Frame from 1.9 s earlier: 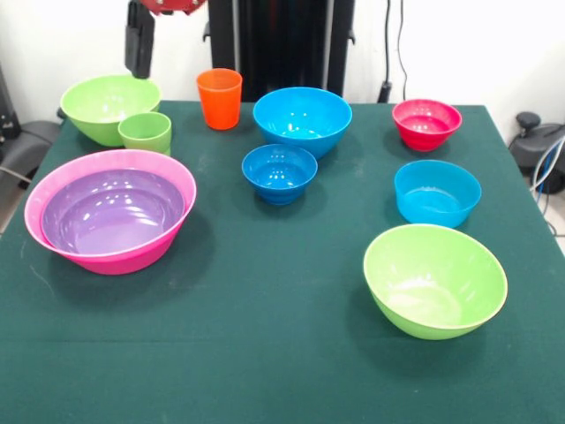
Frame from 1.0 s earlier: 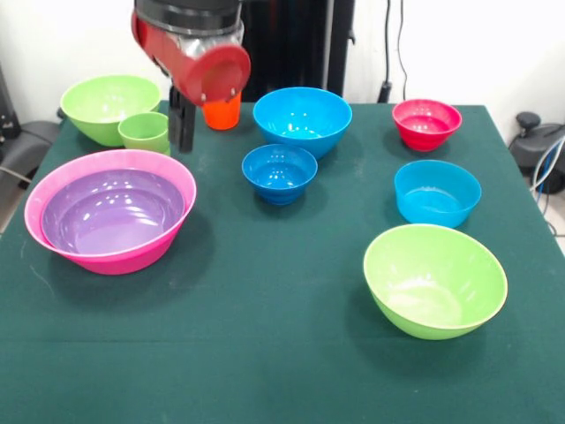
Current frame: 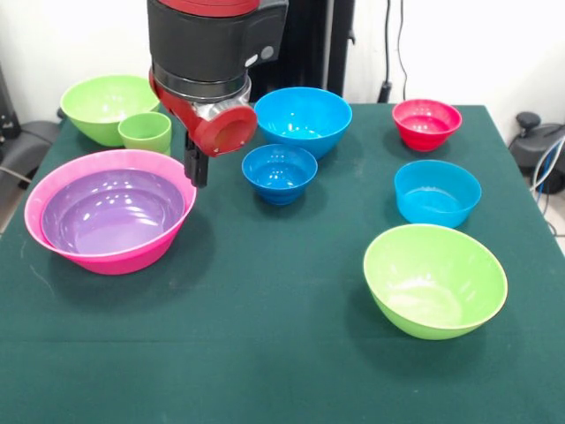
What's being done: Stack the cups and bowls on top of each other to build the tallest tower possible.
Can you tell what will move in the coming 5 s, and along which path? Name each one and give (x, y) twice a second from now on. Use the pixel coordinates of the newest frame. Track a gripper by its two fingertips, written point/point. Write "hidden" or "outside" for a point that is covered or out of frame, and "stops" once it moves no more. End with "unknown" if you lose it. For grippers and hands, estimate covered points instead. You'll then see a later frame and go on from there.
gripper: (196, 179)/(196, 179) (202, 177)/(202, 177) (202, 161)/(202, 161) (229, 162)/(229, 162) (247, 178)/(247, 178) (248, 198)/(248, 198) (241, 203)/(241, 203) (247, 180)/(247, 180) (254, 184)/(234, 155) (251, 182)/(231, 152) (301, 194)/(282, 164)

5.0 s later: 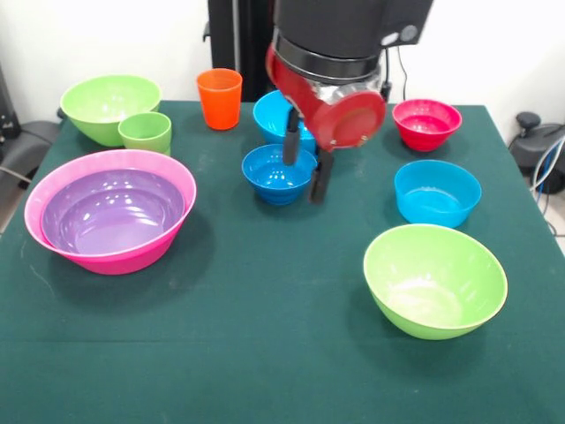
gripper: (307, 196)/(289, 166) (347, 210)/(333, 180) (358, 219)/(346, 188) (364, 246)/(351, 214) (374, 269)/(361, 237) (379, 284)/(366, 252) (375, 309)/(361, 277) (375, 319)/(361, 287) (403, 324)/(383, 293) (429, 321)/(406, 292) (452, 333)/(427, 305)

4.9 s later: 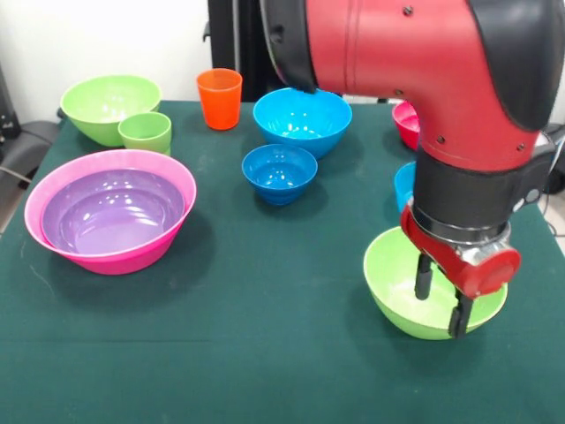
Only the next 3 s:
large light green bowl: (435, 281) (435, 283) (434, 284) (395, 285) (365, 285) (348, 270) (311, 237)
gripper: (446, 329)/(422, 300) (445, 350)/(421, 322) (405, 366)/(384, 337) (378, 359)/(372, 350) (376, 351)/(375, 349) (356, 324)/(356, 324) (310, 271)/(310, 271)

